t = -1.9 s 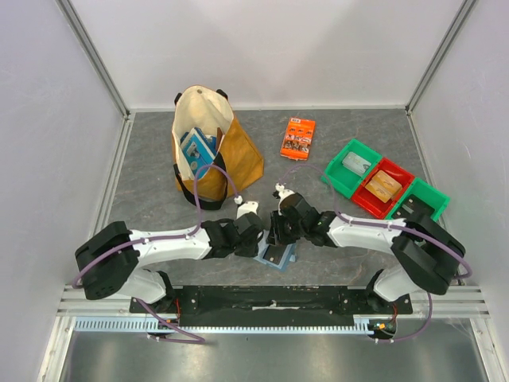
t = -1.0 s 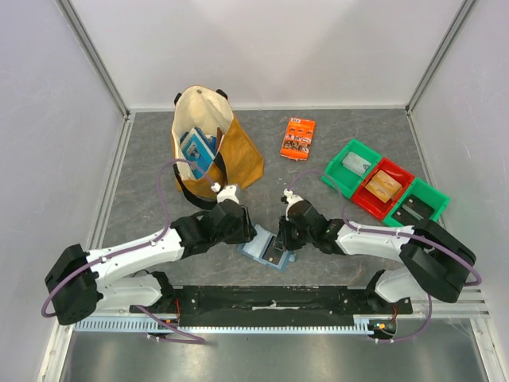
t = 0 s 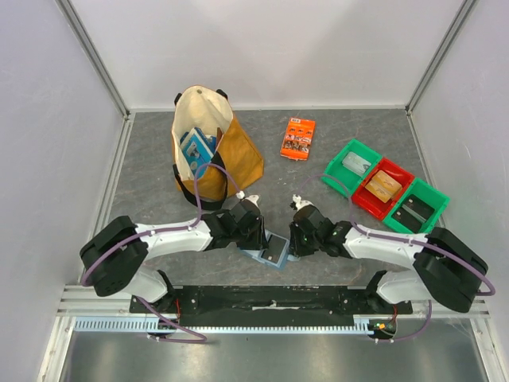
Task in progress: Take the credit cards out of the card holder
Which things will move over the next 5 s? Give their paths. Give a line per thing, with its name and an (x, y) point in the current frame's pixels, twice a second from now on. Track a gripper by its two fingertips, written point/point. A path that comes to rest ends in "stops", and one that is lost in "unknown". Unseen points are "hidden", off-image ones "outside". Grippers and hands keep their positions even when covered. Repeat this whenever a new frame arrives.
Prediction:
blue card holder: (266, 247) (267, 228) (267, 225) (268, 229) (271, 235) stops
black credit card: (274, 248) (274, 230) (274, 227) (275, 228) (277, 231) stops
robot's left gripper: (261, 246)/(267, 246) (255, 245)/(261, 244) (266, 221)/(272, 221) (261, 226)/(267, 226) (269, 240)/(274, 240) (266, 234)/(271, 233) (266, 234)/(271, 233) (270, 235)/(272, 234) (270, 236)/(270, 236) (269, 236)/(269, 236) (267, 238)/(267, 238)
robot's right gripper: (290, 251)/(290, 251) (290, 226)/(290, 226) (284, 219)/(290, 218) (284, 223)/(288, 223) (284, 218)/(288, 217) (284, 219)/(288, 218) (285, 224)/(286, 223) stops

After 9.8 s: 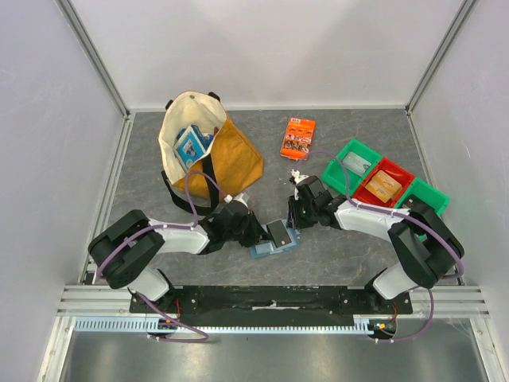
black credit card: (278, 233) (279, 233) (280, 234) (280, 234) (280, 234) (280, 234) (278, 234) (276, 235) (272, 237) (268, 240) (265, 241)
robot's left gripper: (270, 239)/(271, 238) (272, 237)/(273, 237) (273, 237)/(273, 237) (273, 238)/(273, 238) (273, 238)/(273, 238) (273, 238)/(273, 238) (273, 238)/(273, 238) (271, 240)/(271, 240) (267, 242)/(267, 242) (261, 247)/(261, 247) (258, 246)/(258, 246)

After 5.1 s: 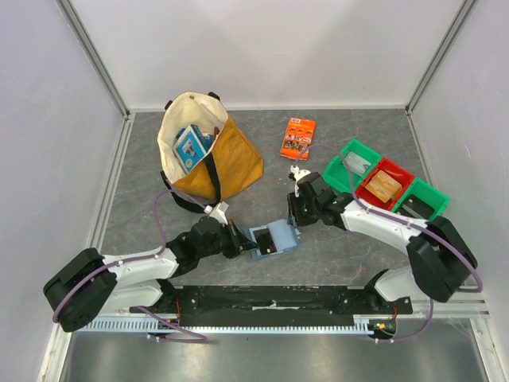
robot's right gripper: (289, 221)/(295, 219) (277, 224)/(278, 224) (276, 236)/(276, 236) (276, 236)/(276, 236) (277, 236)/(277, 236) (279, 236)/(280, 236) (281, 235)/(281, 235) (278, 233)/(282, 232) (266, 233)/(274, 223) (266, 234)/(272, 225) (267, 238)/(270, 232)

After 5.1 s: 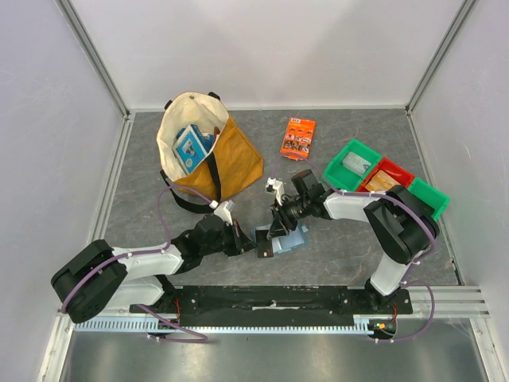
black credit card: (264, 244) (263, 243) (262, 242) (265, 231) (268, 219) (273, 212) (278, 204) (280, 203) (281, 205) (281, 219) (279, 228)
robot's left gripper: (257, 245)/(257, 245) (255, 246)/(255, 246) (255, 244)/(255, 244) (257, 241)/(257, 241) (247, 226)/(259, 226) (256, 217)/(265, 218) (268, 208)/(274, 210) (275, 206)/(275, 206) (270, 207)/(270, 207) (270, 225)/(270, 225) (267, 223)/(267, 227)
robot's right gripper: (268, 237)/(270, 233) (269, 233)/(269, 233) (266, 232)/(268, 229) (266, 233)/(266, 233) (272, 219)/(272, 219) (281, 201)/(281, 201) (284, 203)/(284, 203) (286, 206)/(288, 205) (302, 196)/(315, 182) (286, 222)/(291, 209) (285, 224)/(285, 224)

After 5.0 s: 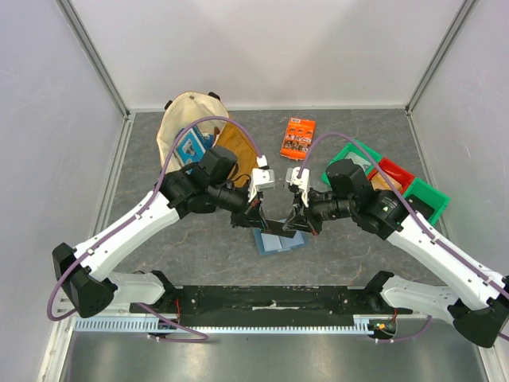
black credit card: (279, 228) hidden hidden (422, 203) (421, 210) (416, 213) stops
robot's left gripper: (268, 227)/(268, 227) (213, 193)/(230, 207) (187, 197)/(208, 204) (179, 194)/(201, 200) (178, 193)/(201, 198) (177, 193)/(200, 198) (176, 192)/(199, 197) (176, 193)/(199, 197) (189, 196)/(210, 202) (232, 211)/(245, 215) (264, 228)/(265, 228)
robot's right gripper: (283, 226)/(283, 226) (335, 191)/(335, 191) (403, 196)/(403, 196) (418, 194)/(418, 194) (422, 196)/(422, 196) (415, 205)/(415, 204) (424, 197)/(432, 196) (425, 163)/(452, 172) (336, 183)/(359, 187) (284, 225)/(302, 223) (291, 233)/(302, 232)

